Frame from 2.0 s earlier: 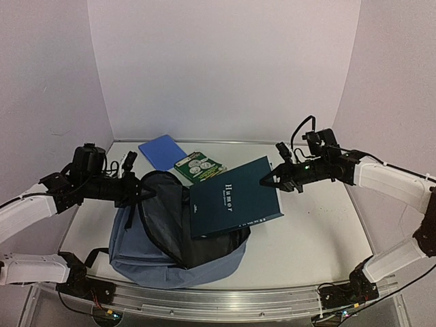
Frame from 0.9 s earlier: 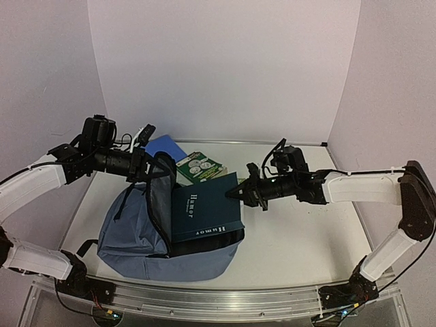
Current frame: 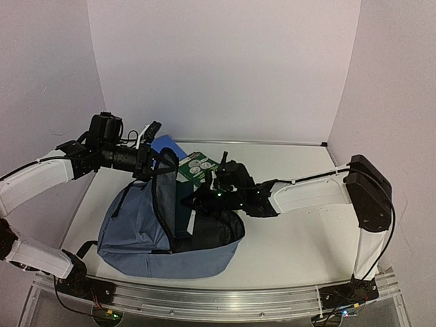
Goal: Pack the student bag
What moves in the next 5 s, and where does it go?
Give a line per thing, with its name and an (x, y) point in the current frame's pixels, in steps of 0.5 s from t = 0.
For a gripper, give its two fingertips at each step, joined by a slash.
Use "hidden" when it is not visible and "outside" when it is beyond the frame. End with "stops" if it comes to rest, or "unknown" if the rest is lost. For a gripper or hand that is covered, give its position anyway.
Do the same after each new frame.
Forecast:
dark teal Humor book: (156, 213) (166, 213) (164, 217) (156, 220) (157, 219) (158, 220) (158, 220) hidden hidden hidden hidden
dark green coin book: (200, 169) (200, 169) (200, 169) (200, 169) (200, 169) (200, 169) (200, 169) (200, 169) (200, 169) (202, 159) (206, 144)
left gripper: (176, 169)/(176, 168) (159, 183)/(159, 181) (150, 190)/(150, 188) (144, 195)/(145, 193) (130, 208)/(132, 205) (114, 215)/(135, 196) (125, 183)/(146, 167) (138, 180)/(157, 165) (139, 189)/(157, 172) (145, 186)/(162, 173) (156, 183)/(171, 173)
right gripper: (181, 201)/(183, 204) (192, 205)/(195, 209) (192, 217)/(197, 222) (188, 219)/(194, 226) (191, 201)/(198, 212) (213, 182)/(220, 192) (223, 171)/(232, 179) (220, 164)/(231, 169) (213, 168)/(225, 172) (214, 158)/(222, 161) (220, 141)/(222, 143)

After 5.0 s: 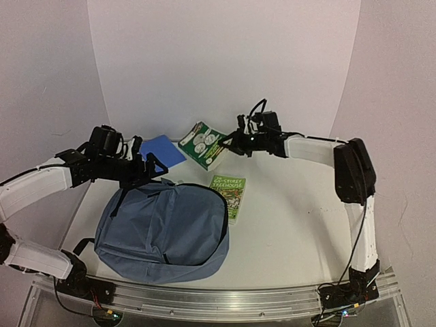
dark green coin book: (204, 146) (240, 123) (250, 134) (251, 142) (249, 157) (223, 189) (196, 222) (174, 228) hidden (160, 219) (160, 219)
left gripper: (153, 181)/(168, 171) (209, 211)/(216, 201) (218, 230)/(225, 221) (214, 230)/(218, 227) (183, 200)/(185, 196) (178, 195)/(178, 192) (174, 191)/(174, 189) (177, 189)/(177, 187) (174, 186)/(174, 184) (167, 184)/(167, 182) (163, 184)/(163, 182)
right gripper: (218, 142)/(220, 144) (254, 124)/(256, 127) (263, 134)/(265, 136) (265, 141)/(267, 143) (267, 153)/(269, 155) (238, 183)/(240, 185) (208, 214)/(210, 216) (181, 216)/(184, 220) (178, 205)/(184, 213) (193, 191)/(202, 201) (220, 181)/(231, 188)

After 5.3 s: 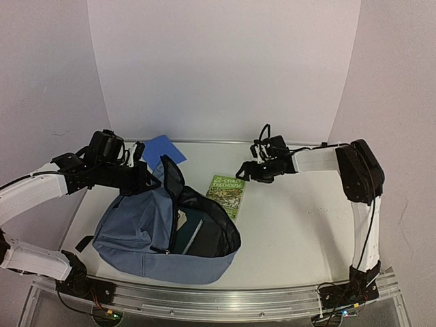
light green Treehouse book: (225, 198) (225, 198) (225, 198) (227, 191) (225, 168) (221, 151) (212, 158) (211, 185) (220, 207) (241, 188) (269, 160)
left gripper: (161, 185)/(161, 183) (161, 185)/(161, 183) (162, 187)/(162, 185) (155, 199)/(158, 196) (176, 169)/(176, 165) (194, 149)/(193, 146) (201, 163)/(201, 160) (200, 188)/(200, 186) (208, 208)/(208, 205) (210, 203)/(212, 200) (219, 200)/(223, 193)
right gripper: (236, 176)/(248, 181) (232, 177)/(242, 181) (232, 179)/(237, 182) (235, 170)/(238, 172) (232, 141)/(234, 143) (228, 119)/(230, 121) (223, 122)/(225, 124) (224, 148)/(227, 150) (222, 181)/(226, 180) (243, 166)/(245, 166) (274, 143)/(276, 145)

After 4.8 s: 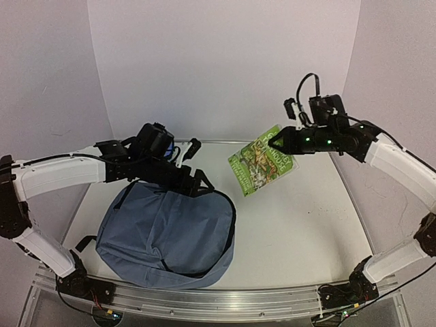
blue-gray backpack: (166, 234) (166, 234) (166, 234) (166, 234) (167, 234) (170, 232) (172, 232) stops
light green Treehouse book: (263, 160) (276, 160) (279, 165) (271, 171) (257, 177) (230, 210) (201, 209) (170, 213) (167, 216) hidden hidden
left gripper: (211, 192)/(214, 188) (229, 208)/(234, 198) (233, 221)/(239, 213) (218, 216)/(223, 212) (195, 202)/(198, 200) (182, 184)/(184, 181) (185, 185)/(188, 182) (188, 184)/(190, 181) (186, 182)/(189, 180) (197, 182)/(200, 177) (185, 175)/(189, 169)
right gripper: (268, 142)/(270, 144) (281, 144)/(283, 146) (285, 150)/(287, 152) (278, 154)/(280, 156) (267, 158)/(269, 160) (239, 188)/(241, 190) (214, 189)/(216, 192) (189, 194)/(192, 198) (191, 186)/(195, 201) (225, 168)/(226, 191) (244, 155)/(245, 177)

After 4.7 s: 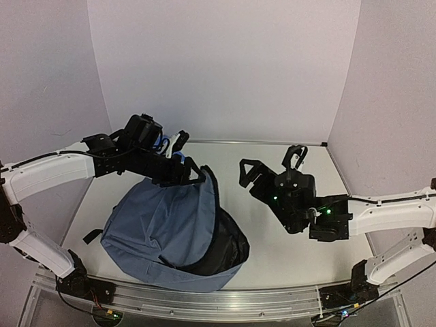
blue plastic folder: (161, 153) (161, 153) (161, 153) (161, 153) (161, 153) (161, 151) (160, 141) (159, 131) (176, 117) (197, 134) (206, 169)
left gripper: (203, 182)/(206, 176) (177, 172)/(181, 165) (150, 162)/(156, 155) (131, 155)/(137, 146) (139, 153)/(142, 148) (143, 146)/(144, 144) (143, 131)/(143, 129) (144, 116)/(143, 115) (160, 97)/(160, 95) (183, 106)/(183, 104) (198, 138)/(198, 136)
right gripper: (241, 161)/(241, 185) (245, 152)/(247, 173) (249, 143)/(252, 160) (253, 136)/(257, 150) (255, 137)/(259, 150) (253, 139)/(257, 151) (250, 133)/(254, 143) (247, 128)/(252, 136) (247, 108)/(250, 114) (243, 104)/(245, 108) (229, 137)/(231, 139)

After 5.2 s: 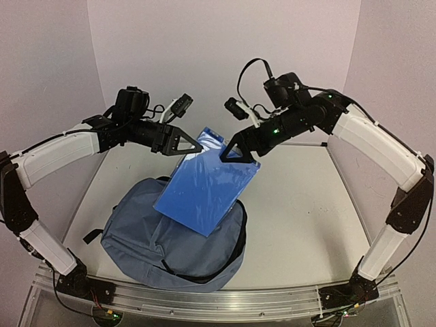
blue plastic folder: (207, 182) (209, 176) (236, 138) (279, 130) (283, 138) (285, 135) (281, 136) (263, 155) (249, 200) (225, 207) (208, 202)
left gripper: (202, 150)/(202, 148) (201, 148)/(200, 145) (202, 150)/(200, 145) (230, 204)/(240, 191) (252, 223)/(262, 210) (239, 224)/(243, 222) (223, 211)/(227, 209) (193, 180)/(195, 178) (186, 173)/(188, 170) stops
right gripper: (220, 158)/(223, 159) (226, 158)/(228, 158) (253, 129)/(255, 130) (280, 129)/(282, 131) (282, 139)/(284, 141) (287, 137)/(289, 139) (286, 136)/(288, 138) (279, 147)/(281, 149) (266, 185)/(268, 186) (243, 195)/(245, 196) (228, 194)/(230, 196)

